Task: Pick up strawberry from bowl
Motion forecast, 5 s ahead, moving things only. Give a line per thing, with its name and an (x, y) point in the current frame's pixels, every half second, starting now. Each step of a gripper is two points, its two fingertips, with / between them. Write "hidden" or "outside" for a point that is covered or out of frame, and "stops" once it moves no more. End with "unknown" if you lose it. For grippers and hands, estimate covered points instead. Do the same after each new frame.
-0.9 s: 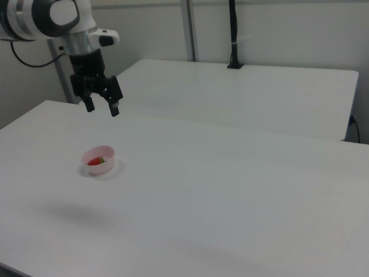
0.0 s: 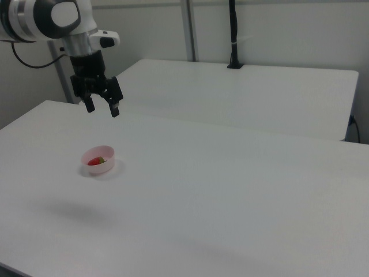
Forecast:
red strawberry: (96, 162) (96, 162) (96, 162) (96, 162) (96, 162) (96, 161) (94, 154) (119, 159) (157, 168) (179, 177) (184, 182)
gripper: (116, 115)/(94, 111) (107, 122)/(86, 116) (103, 136)/(85, 129) (99, 152)/(88, 144) (102, 164)/(91, 157) (107, 168)/(96, 161) (104, 159)/(98, 156) (106, 152)/(100, 148) (160, 160)/(150, 159) (192, 181)/(180, 180) (184, 149)/(161, 149)

